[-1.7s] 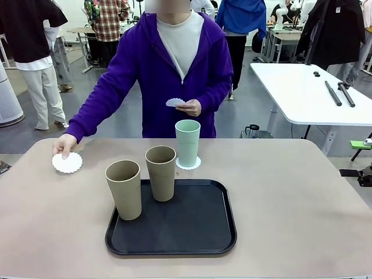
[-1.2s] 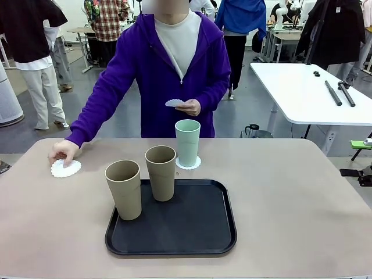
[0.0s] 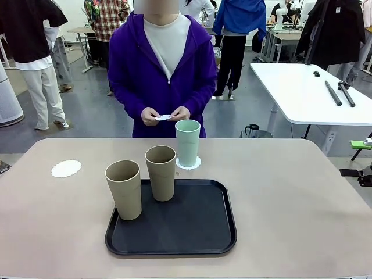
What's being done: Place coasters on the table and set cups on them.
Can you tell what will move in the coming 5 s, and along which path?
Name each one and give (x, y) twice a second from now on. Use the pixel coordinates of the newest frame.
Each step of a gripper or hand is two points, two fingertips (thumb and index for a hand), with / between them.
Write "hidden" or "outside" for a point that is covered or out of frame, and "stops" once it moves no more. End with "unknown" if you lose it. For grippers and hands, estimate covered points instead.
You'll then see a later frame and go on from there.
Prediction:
white scalloped coaster: (165, 117) (170, 117) (174, 117) (178, 117) stops
hand on the left: (160, 117)/(158, 121) (164, 117)/(163, 121) (168, 118)/(168, 121) (173, 119)/(173, 121) stops
hand on the right: (171, 116)/(167, 120) (175, 116)/(172, 120) (179, 116)/(177, 119) (184, 116)/(182, 119) stops
robot's left gripper: outside (13, 138)/(23, 151) (52, 179)/(62, 164) (69, 187)/(76, 169) (68, 184)/(75, 165) (75, 170)/(90, 153) (75, 178)/(89, 162) (86, 201)/(100, 180) (86, 201)/(101, 181) (93, 211)/(108, 192) (101, 203)/(114, 184)

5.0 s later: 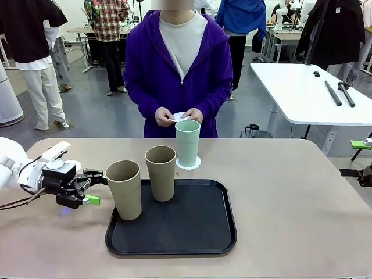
tan cup: (124, 189) (124, 189) (125, 190) (126, 190) (126, 190) (128, 187) (119, 181) (108, 135) (106, 127) (77, 114) (40, 98)
robot's left gripper: (101, 203)/(114, 184) (108, 202)/(122, 183) (114, 202)/(128, 182) (119, 207)/(132, 187) (127, 209)/(140, 190) (133, 202)/(143, 187) (122, 199)/(135, 181) (110, 153)/(125, 131) (112, 148)/(126, 126) (88, 131)/(96, 116) (51, 109)/(53, 98)

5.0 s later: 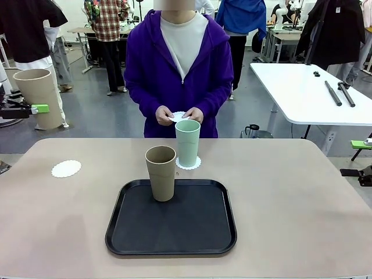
tan cup: (40, 98) (41, 101) (41, 103) (42, 106) (46, 120) (50, 134) (56, 143) (58, 146) (57, 147) stops
robot's left gripper: (51, 109)/(53, 98) (50, 111)/(52, 100) (50, 111)/(51, 100) (51, 115)/(53, 105) (49, 128)/(52, 119) (56, 147)/(60, 136) (63, 152)/(67, 142) (63, 155)/(69, 144) (63, 157)/(69, 145) (64, 157)/(70, 146) (62, 160)/(69, 147)

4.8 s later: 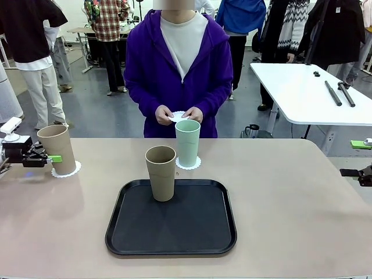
robot's left gripper: (63, 159)/(70, 147) (61, 161)/(69, 147) (59, 165)/(68, 151) (54, 167)/(63, 152) (42, 163)/(51, 149) (21, 143)/(22, 129) (11, 136)/(12, 125) (5, 136)/(8, 123) (6, 137)/(8, 125) (6, 137)/(6, 126) outside

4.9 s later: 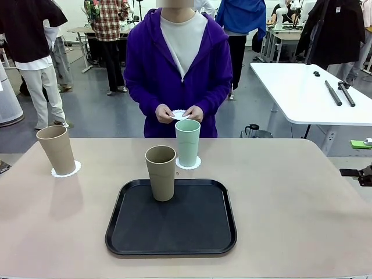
white scalloped coaster: (180, 115) (180, 115) (180, 115) (181, 116) (181, 116) (184, 110) (230, 130) (276, 154) (283, 161) (287, 166) (287, 166)
hand on the left: (174, 116)/(174, 120) (174, 116)/(174, 120) (175, 116)/(174, 120) (176, 117)/(174, 120) (176, 116)/(176, 120) (178, 109)/(181, 113) (178, 108)/(182, 111) (178, 110)/(181, 112) (175, 114)/(178, 116) (172, 118)/(174, 123) (166, 124)/(169, 133)
hand on the right: (183, 115)/(185, 119) (183, 115)/(185, 119) (183, 116)/(186, 119) (184, 116)/(187, 119) (187, 116)/(188, 119) (193, 109)/(189, 113) (232, 126)/(233, 128) (262, 144)/(269, 145) (226, 135)/(228, 139) (192, 129)/(191, 135) (160, 127)/(161, 137)

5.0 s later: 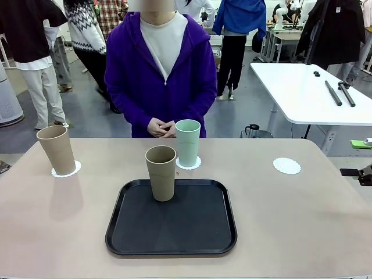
hand on the left: (166, 124)/(169, 133) (167, 124)/(169, 133) (157, 131)/(158, 139) outside outside outside outside outside outside outside outside
robot's right gripper: (341, 171)/(351, 145) (326, 132)/(323, 115) (266, 133)/(255, 137) (237, 153)/(227, 165) (237, 152)/(226, 164) (230, 148)/(221, 159) (202, 130)/(199, 144) (204, 151)/(203, 169) (200, 166)/(198, 184) (201, 163)/(199, 180) (196, 164)/(192, 180)

